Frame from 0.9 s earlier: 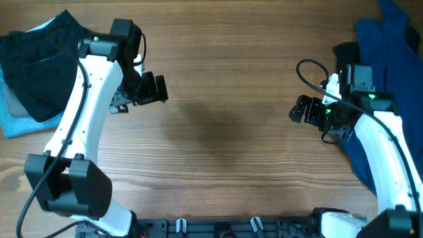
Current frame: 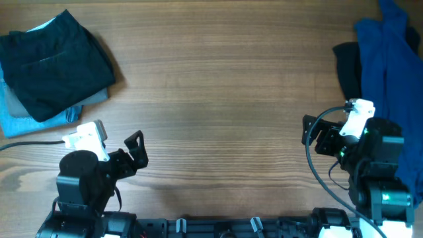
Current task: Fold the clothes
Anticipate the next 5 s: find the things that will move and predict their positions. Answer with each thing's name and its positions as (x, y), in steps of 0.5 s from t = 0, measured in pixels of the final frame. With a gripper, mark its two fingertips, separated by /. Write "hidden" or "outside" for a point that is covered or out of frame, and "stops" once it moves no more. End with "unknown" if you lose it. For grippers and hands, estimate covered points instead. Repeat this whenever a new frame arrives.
robot's left gripper: (105, 142)/(140, 133) (105, 144)/(140, 135) (106, 144)/(140, 135) (106, 144)/(140, 135) (106, 144)/(140, 135) (106, 144)/(140, 135) (105, 136)/(135, 128) (109, 128)/(142, 125) stops
robot's right gripper: (305, 117)/(337, 123) (305, 127)/(337, 132) (304, 144)/(336, 147) (305, 120)/(342, 117) (299, 123)/(336, 119) stops

